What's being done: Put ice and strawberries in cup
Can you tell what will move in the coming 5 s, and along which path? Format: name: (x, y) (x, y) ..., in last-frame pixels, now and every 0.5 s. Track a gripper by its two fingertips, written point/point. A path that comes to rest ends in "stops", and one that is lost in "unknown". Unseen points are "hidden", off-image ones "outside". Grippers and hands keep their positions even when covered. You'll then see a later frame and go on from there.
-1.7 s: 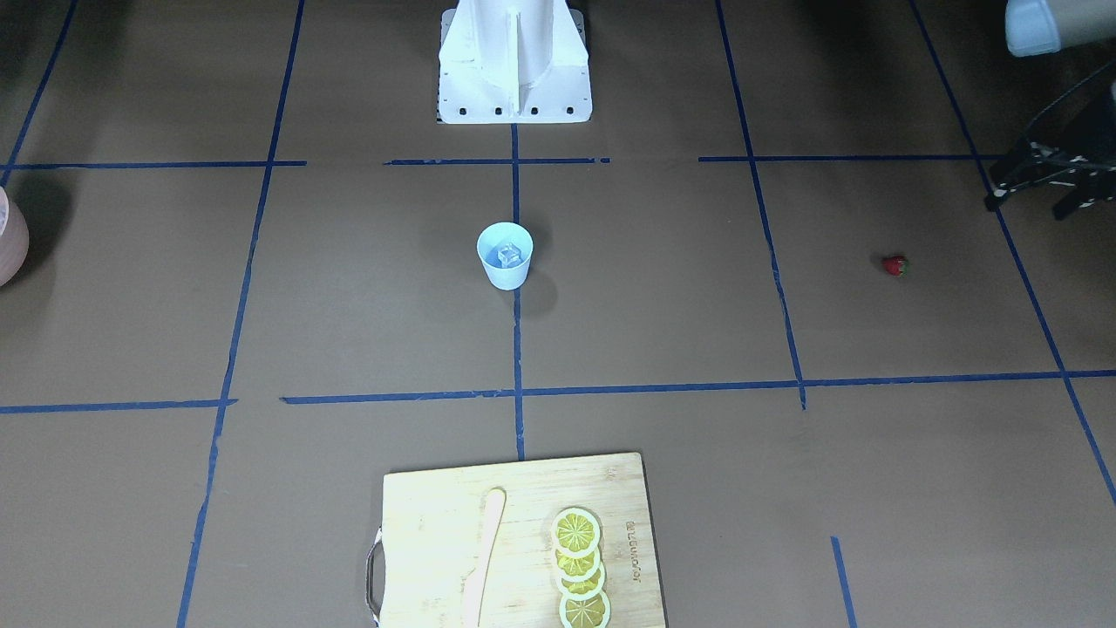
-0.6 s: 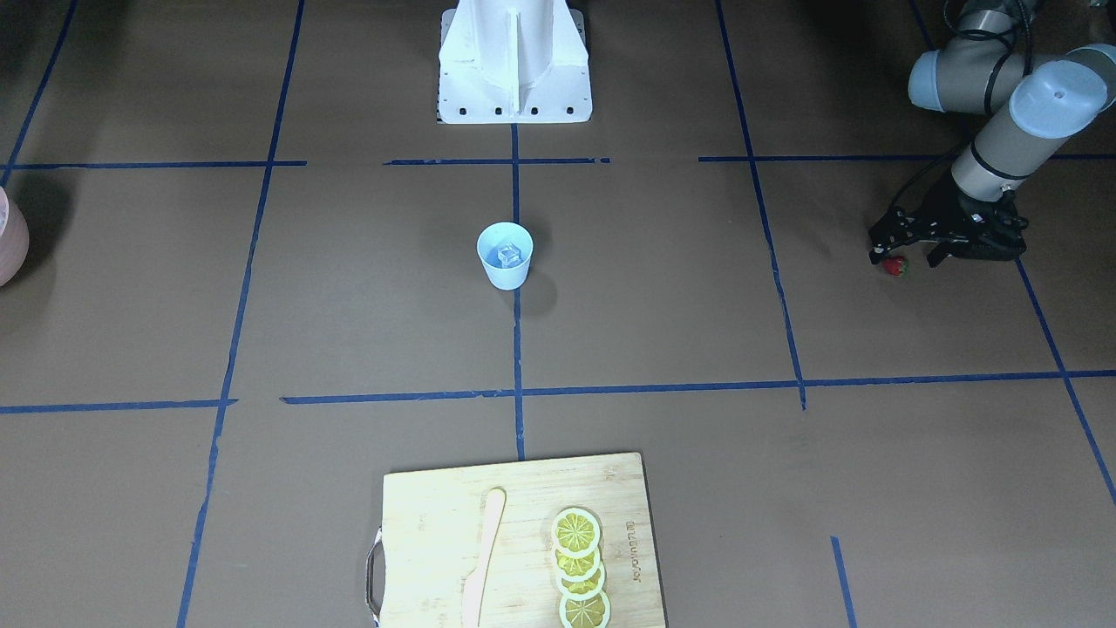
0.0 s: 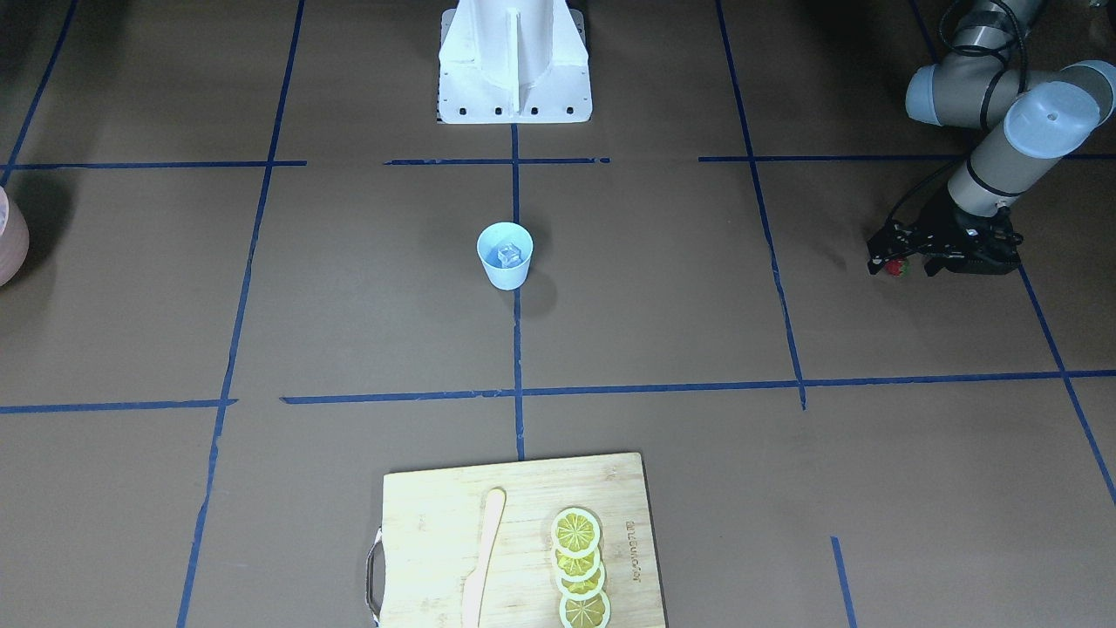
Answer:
red strawberry: (895, 265) (895, 265) (895, 265) (896, 265) (896, 264) (895, 262) (884, 240) (867, 208) (757, 209) (646, 210) (552, 216)
black robot gripper: (874, 272)/(929, 274) (875, 272)/(929, 273) (876, 272)/(929, 272) (877, 272)/(925, 272) (879, 270)/(918, 271) (882, 267)/(906, 269) (872, 245)/(895, 247) (854, 211)/(880, 215) (743, 213)/(770, 215) (633, 215)/(659, 215) (540, 222)/(566, 220)

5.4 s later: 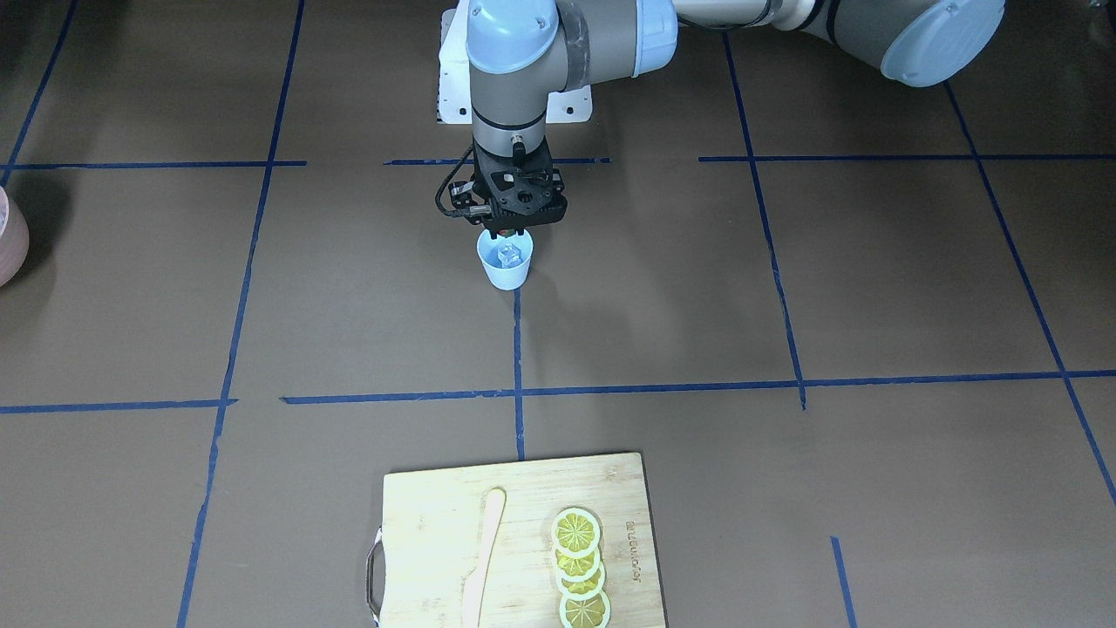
red strawberry: (506, 230) (510, 249) (513, 262) stops
black robot gripper: (493, 235)/(518, 234) (482, 235)/(527, 231) (523, 238)/(584, 233) (688, 245)/(755, 248) (853, 252)/(926, 263) (992, 258)/(1071, 276) outside outside outside outside outside

